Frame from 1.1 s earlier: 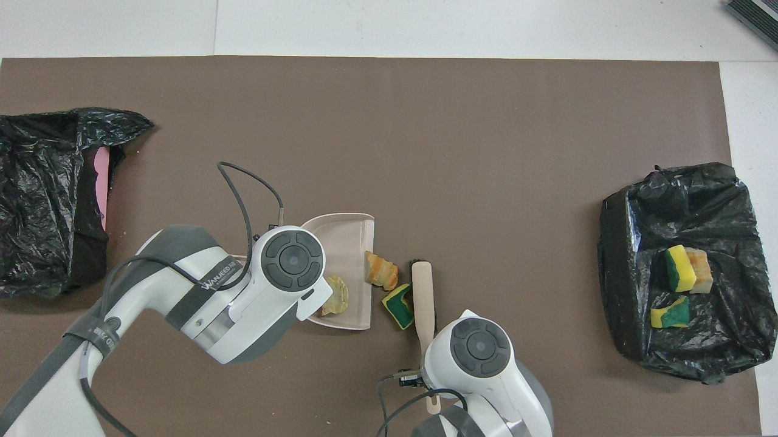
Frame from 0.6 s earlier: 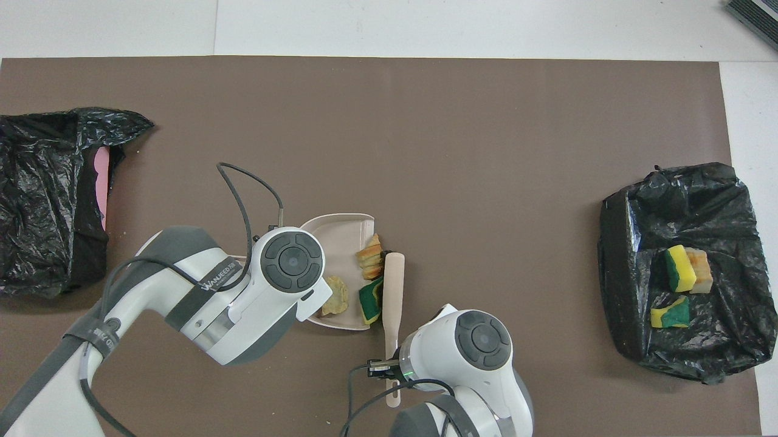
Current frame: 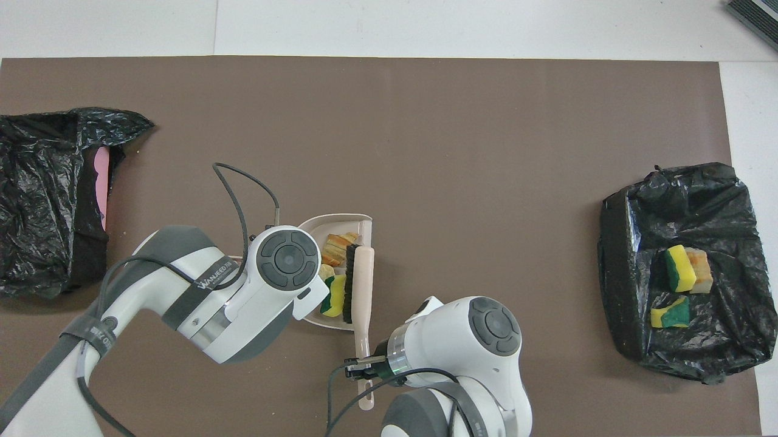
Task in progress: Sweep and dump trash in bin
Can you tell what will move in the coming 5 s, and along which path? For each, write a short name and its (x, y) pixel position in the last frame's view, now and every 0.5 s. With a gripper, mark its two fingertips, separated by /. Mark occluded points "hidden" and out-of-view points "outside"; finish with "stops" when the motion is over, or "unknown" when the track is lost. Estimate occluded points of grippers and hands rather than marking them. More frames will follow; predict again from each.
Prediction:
beige dustpan: (310, 269) (294, 262) (226, 224) (113, 204) (26, 193) (0, 197) hidden hidden (0, 218) (67, 202) (187, 191)
beige hand brush: (361, 325) (436, 336) (400, 361) (396, 362) stops
yellow and green sponge: (334, 296) (327, 301) (263, 265) (149, 246) (51, 236) (0, 237) hidden (41, 263) stops
striped croissant piece: (338, 248) (325, 242) (263, 200) (139, 177) (58, 163) hidden hidden (43, 239) (45, 239) (46, 239) hidden
pale yellow food piece: (321, 279) (309, 277) (244, 239) (132, 223) (58, 212) hidden hidden (33, 194) (36, 193) hidden hidden
round brown nugget: hidden (289, 261) (224, 227) (107, 215) (32, 208) hidden hidden (16, 214) (13, 227) (12, 231) hidden
robot's left gripper: (263, 272)/(264, 257) (249, 266)/(250, 251) (177, 232)/(177, 215) (30, 227)/(25, 209) outside outside outside outside outside outside (136, 237)/(120, 225)
robot's right gripper: (423, 370)/(410, 374) (455, 385)/(442, 388) (410, 414)/(396, 414) (403, 412)/(390, 412) (410, 386)/(378, 388) (491, 284)/(440, 279) (575, 228)/(518, 222) (715, 207)/(649, 208) outside/(707, 219) stops

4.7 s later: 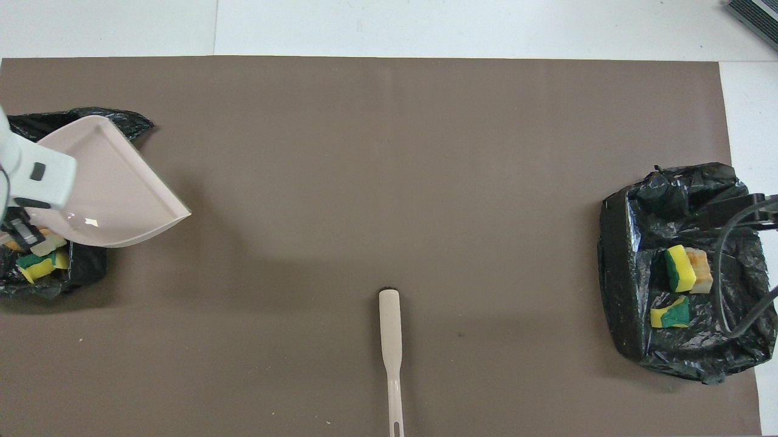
beige dustpan: (97, 194) (229, 189) (327, 192) (366, 181) (384, 176) stops
robot's left gripper: (22, 236)/(8, 221) (200, 232)/(183, 223) (329, 223)/(313, 221) (388, 205)/(373, 206) (388, 205)/(373, 206) (396, 207)/(372, 208) (331, 164)/(279, 166) (204, 160)/(141, 156) (97, 193)/(26, 184) (89, 213)/(20, 203) (89, 217)/(20, 207)

